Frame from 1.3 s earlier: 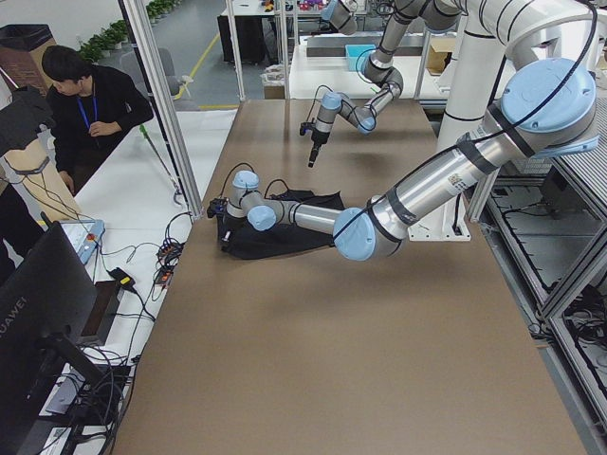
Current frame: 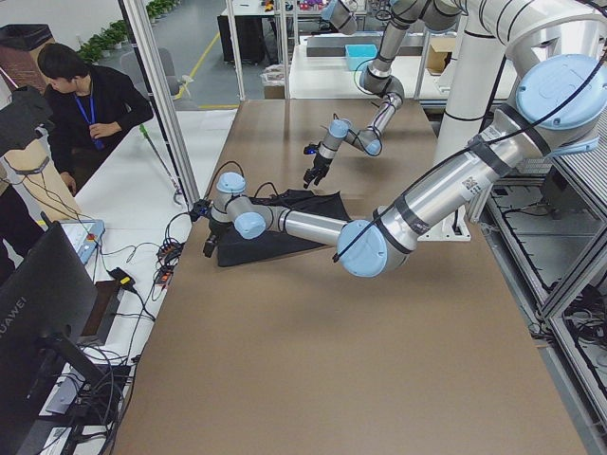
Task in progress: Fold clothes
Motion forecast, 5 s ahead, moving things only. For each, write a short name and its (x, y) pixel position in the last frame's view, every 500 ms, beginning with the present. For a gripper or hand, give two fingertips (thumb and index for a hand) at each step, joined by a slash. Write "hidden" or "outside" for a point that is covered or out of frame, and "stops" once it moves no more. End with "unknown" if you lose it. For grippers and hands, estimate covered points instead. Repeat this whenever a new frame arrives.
black shirt: (283, 227) (283, 227) (283, 227) (283, 226) (290, 223) (296, 221) stops
right gripper: (304, 188)/(315, 185) (306, 189)/(315, 187) (308, 190)/(314, 190) (311, 191)/(315, 192) (322, 189)/(325, 190) (332, 188)/(335, 189) (332, 185)/(334, 186) (319, 183)/(321, 184) (315, 189)/(318, 190) stops

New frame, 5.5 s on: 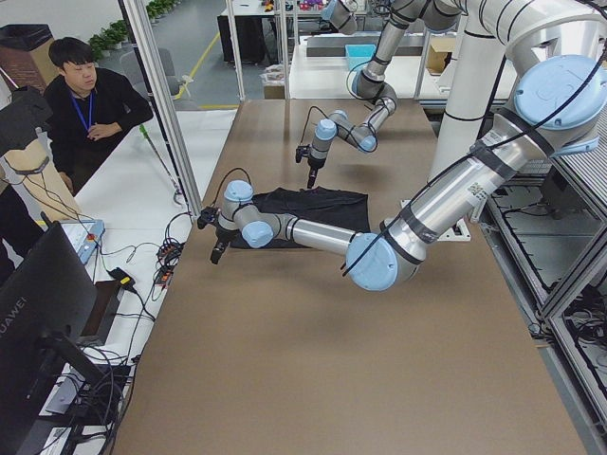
black shirt: (300, 219) (300, 219) (300, 219) (301, 219) (302, 219) (302, 219) (303, 218) (305, 218) (307, 217) (311, 215) (312, 214)
right gripper: (308, 188)/(311, 189) (326, 193)/(332, 193) (344, 197)/(352, 197) (358, 200)/(364, 199) (368, 201)/(373, 200) (368, 201)/(373, 200) (368, 196)/(372, 195) (367, 191)/(371, 190) (368, 186)/(371, 186) (374, 187)/(381, 184) (368, 187)/(376, 183)
hand on the left: (72, 185)/(73, 194) (71, 184)/(73, 193) (70, 184)/(72, 193) (70, 180)/(70, 188) (70, 175)/(68, 183) (71, 172)/(68, 180) (72, 170)/(68, 179) (72, 168)/(68, 177) (73, 167)/(67, 175) (74, 164)/(69, 172) (74, 163)/(69, 170)
hand on the right: (93, 127)/(88, 135) (93, 127)/(89, 134) (94, 127)/(89, 134) (93, 123)/(89, 129) (92, 118)/(88, 124) (89, 115)/(85, 121) (98, 109)/(95, 115) (107, 103)/(107, 110) (115, 98)/(117, 105) (113, 96)/(113, 102) (113, 96)/(111, 101)

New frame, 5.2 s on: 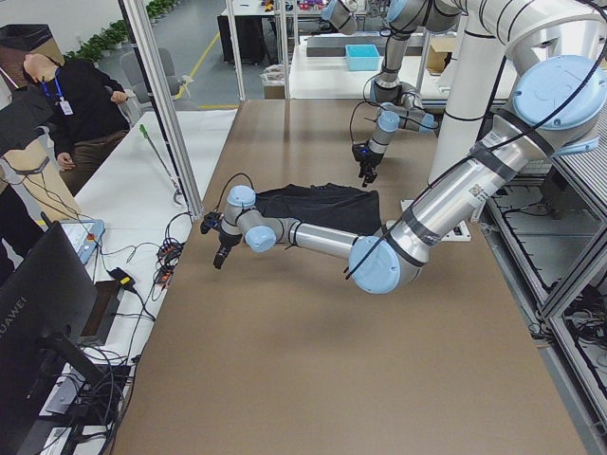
right gripper: (363, 187)/(371, 183) (354, 193)/(363, 190) (352, 196)/(361, 193) (352, 197)/(361, 194) (353, 199)/(361, 195) (353, 199)/(361, 196) (353, 199)/(360, 196) (354, 198)/(359, 196) (355, 197)/(359, 196) stops

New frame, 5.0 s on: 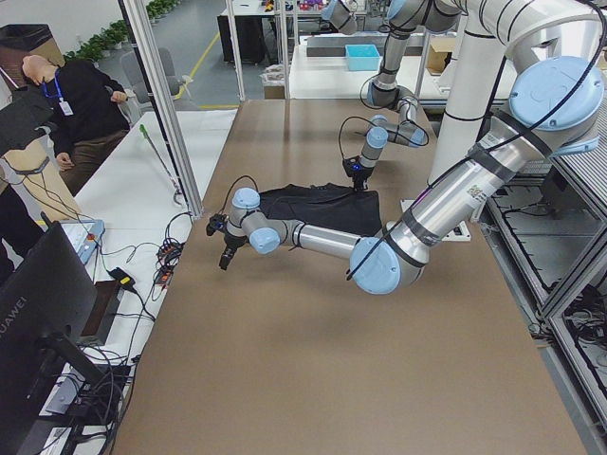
right gripper: (357, 193)/(360, 192) (358, 188)/(362, 188) (356, 186)/(361, 185) (346, 189)/(352, 187) (341, 192)/(345, 190) (337, 193)/(339, 192) (331, 189)/(334, 188) (325, 185)/(329, 185) (322, 188)/(326, 188) stops

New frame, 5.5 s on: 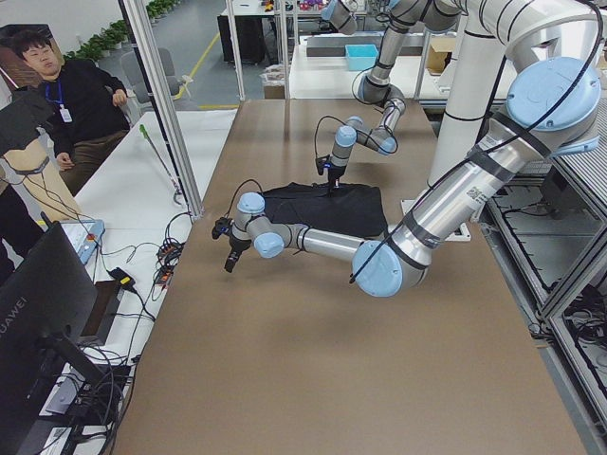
right gripper: (330, 192)/(333, 192) (331, 187)/(335, 186) (333, 184)/(337, 183) (337, 186)/(341, 186) (341, 188)/(344, 188) (342, 184)/(346, 184) (343, 181)/(347, 181) (343, 179)/(346, 179) (336, 183)/(341, 182) (331, 186)/(335, 184) (326, 188)/(330, 187)
hand on the left: (73, 163)/(68, 170) (73, 163)/(68, 170) (73, 163)/(68, 170) (73, 163)/(68, 170) (73, 163)/(68, 170) (73, 163)/(69, 170) (74, 163)/(69, 170) (74, 163)/(69, 169) (74, 162)/(70, 169) (79, 158)/(77, 165) (85, 154)/(86, 161)

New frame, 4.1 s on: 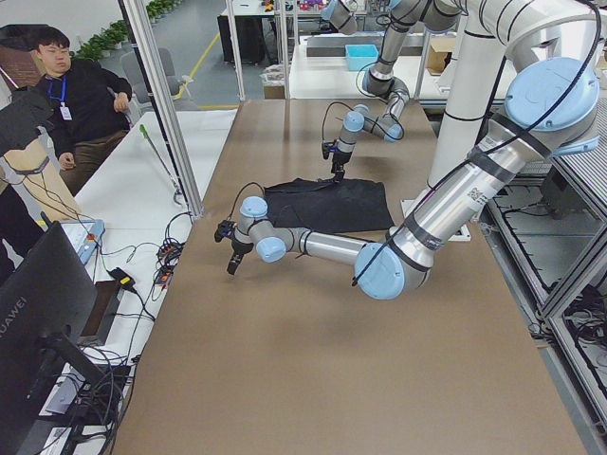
left gripper: (230, 274)/(233, 272) (230, 274)/(233, 272) (230, 274)/(233, 272) (231, 273)/(235, 272) (232, 273)/(236, 272) (232, 273)/(236, 272) (232, 273)/(236, 272) (232, 273)/(236, 272) (233, 273)/(237, 271) (243, 268)/(247, 266) (272, 257)/(276, 256)
right gripper: (335, 184)/(340, 182) (330, 186)/(334, 185) (325, 188)/(329, 187) (318, 185)/(323, 183) (310, 181)/(315, 180) (300, 184)/(304, 183) (291, 187)/(295, 186) (291, 187)/(295, 186) (289, 183)/(293, 182) (286, 174)/(291, 172) (286, 165)/(292, 162)
hand on the left: (74, 162)/(70, 169) (80, 158)/(79, 164) (86, 153)/(88, 160) (88, 153)/(90, 159) (88, 153)/(90, 159) (89, 153)/(91, 159) (89, 153)/(91, 159) stops
hand on the right: (116, 104)/(117, 111) (116, 106)/(117, 113) (117, 108)/(118, 115) (118, 111)/(119, 118) (119, 114)/(120, 122) (121, 118)/(122, 125) (123, 121)/(123, 129) (124, 124)/(124, 131) stops

